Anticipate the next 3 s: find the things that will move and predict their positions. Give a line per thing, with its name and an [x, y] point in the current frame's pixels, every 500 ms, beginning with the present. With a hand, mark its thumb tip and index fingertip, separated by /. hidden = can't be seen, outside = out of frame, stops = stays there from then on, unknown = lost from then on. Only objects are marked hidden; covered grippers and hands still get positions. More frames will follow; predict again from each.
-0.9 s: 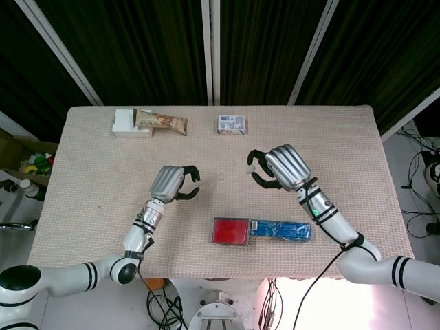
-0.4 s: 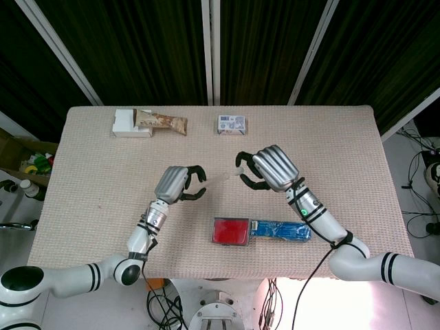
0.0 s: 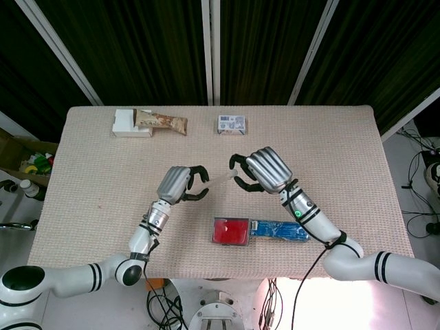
clear test tube: [216, 181] [213, 181] [210, 179] [210, 177] [211, 180] [201, 189] [201, 192]
small white stopper: [233, 173] [228, 173] [225, 172] [226, 174] [227, 178] [216, 190] [215, 192]
left robot hand: [208, 189]/[208, 181] [210, 189]/[210, 181] [208, 185]/[208, 177] [205, 182]/[205, 174] [201, 185]/[201, 177] [190, 194]/[192, 186] [189, 199]/[193, 189]
right robot hand: [235, 177]/[232, 168] [230, 177]/[226, 168] [227, 176]/[223, 167] [228, 180]/[222, 166] [237, 189]/[226, 156] [264, 189]/[257, 152] [283, 190]/[279, 152]

